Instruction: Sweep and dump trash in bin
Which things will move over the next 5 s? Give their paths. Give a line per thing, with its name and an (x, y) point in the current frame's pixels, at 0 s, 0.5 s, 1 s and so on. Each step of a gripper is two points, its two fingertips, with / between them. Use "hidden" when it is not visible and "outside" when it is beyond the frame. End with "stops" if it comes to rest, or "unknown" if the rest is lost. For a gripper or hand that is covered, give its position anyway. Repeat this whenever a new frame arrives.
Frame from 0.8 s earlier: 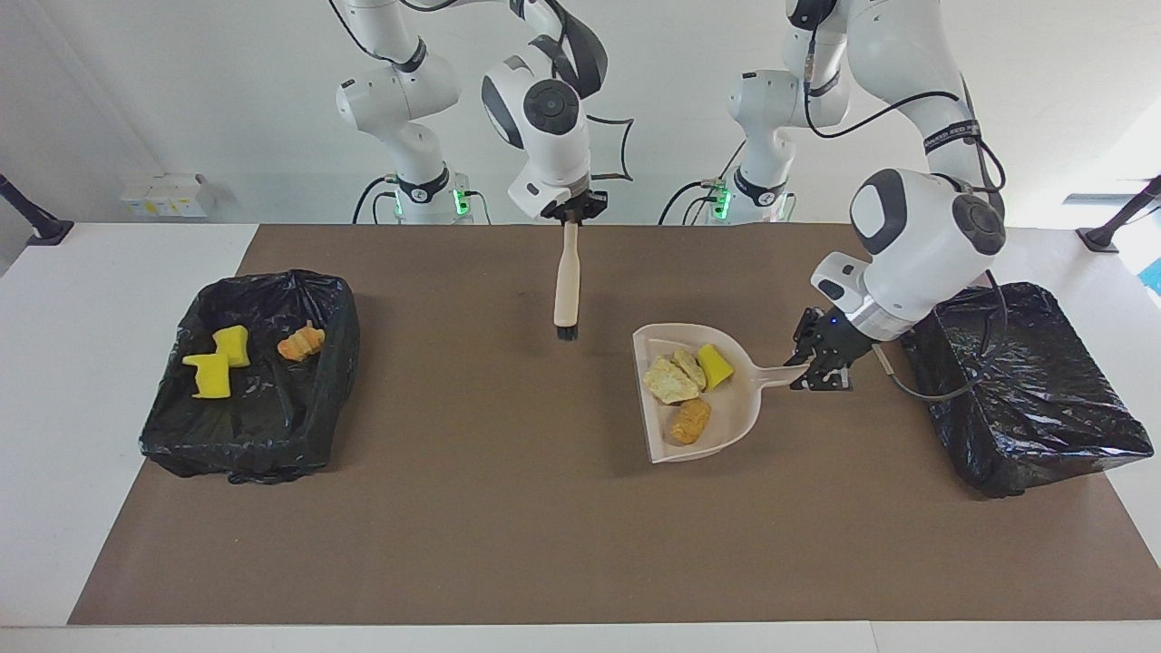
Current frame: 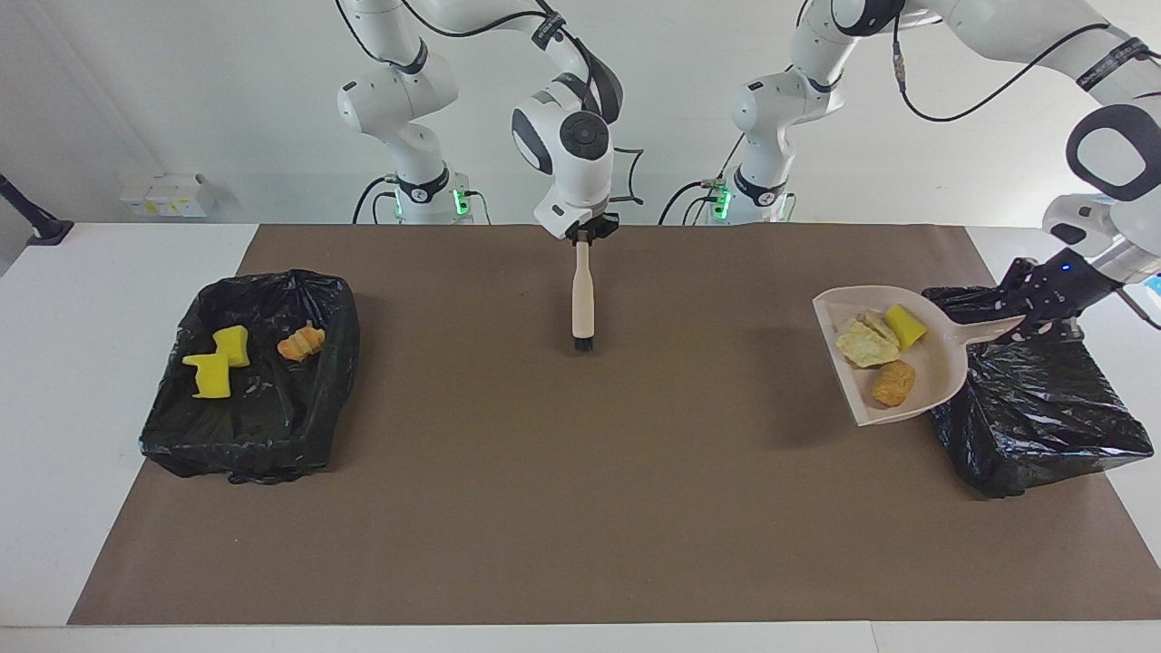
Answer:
beige dustpan: (896, 352) (997, 324) (1076, 332) (1111, 324) (1144, 308) (1134, 319) (1126, 319) (1121, 300) (1023, 308) (948, 318) (844, 350)
yellow sponge piece: (903, 326) (1006, 296) (1067, 306) (1046, 321) (1029, 332) (1029, 332) (1029, 332) (1029, 332) hidden (1029, 332) (1029, 332)
golden brown nugget: (893, 383) (1000, 354) (1050, 366) (1027, 381) stops
small croissant: (865, 345) (965, 319) (1003, 341) (969, 368) stops
small croissant: (878, 330) (979, 304) (1029, 323) (992, 359) (992, 359) (992, 359) (992, 359) (992, 359) hidden (992, 359) (992, 359)
robot's left gripper: (987, 326)/(996, 343) (1106, 278)/(1119, 294) outside outside outside outside outside outside (1122, 225)/(1142, 238) (1036, 249)/(1053, 263) (917, 276)/(934, 289)
robot's right gripper: (575, 243)/(588, 243) (569, 249)/(581, 249) (571, 250)/(583, 250) (560, 251)/(601, 250) (520, 282)/(568, 286) (449, 311)/(501, 318) (394, 307)/(452, 311) (318, 263)/(384, 265) (294, 241)/(362, 243) (287, 243)/(354, 246) (268, 242)/(334, 247)

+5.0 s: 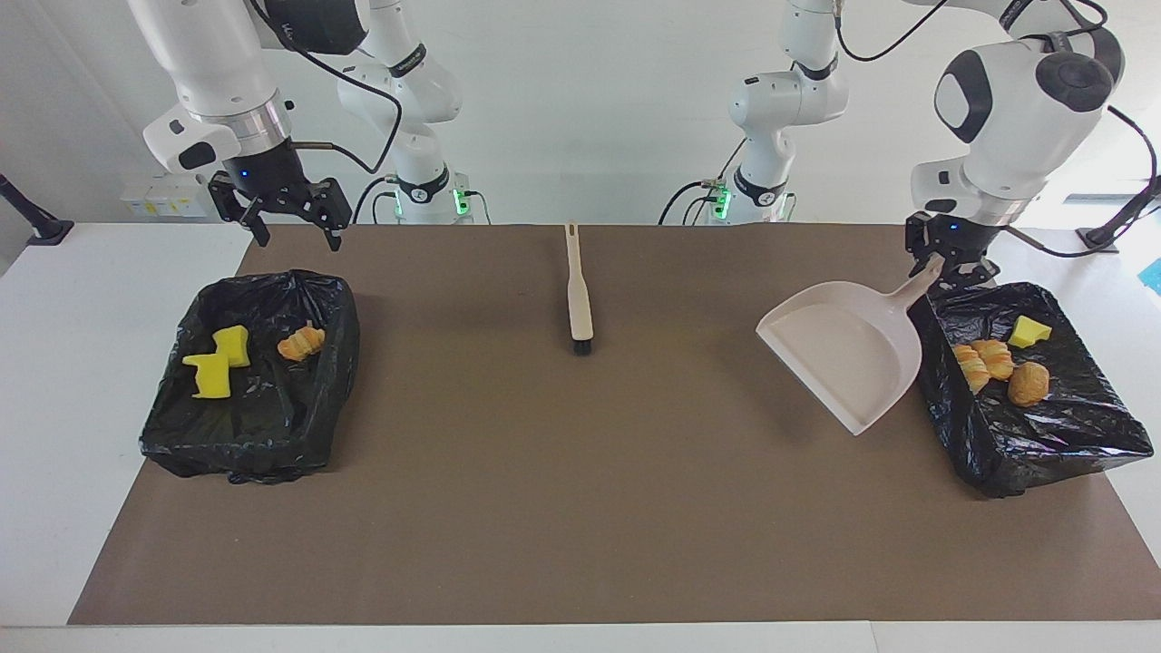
beige dustpan: (845, 350) (727, 371) (635, 403) (591, 437) (580, 453) stops
robot's left gripper: (918, 276)/(935, 289) (777, 291)/(794, 301) (669, 321)/(687, 328) (604, 353)/(622, 358) (588, 376)/(622, 382) (677, 395)/(735, 403) (780, 380)/(842, 385) (842, 308)/(908, 308) (872, 283)/(937, 282) (905, 209)/(970, 207) (893, 225)/(958, 226)

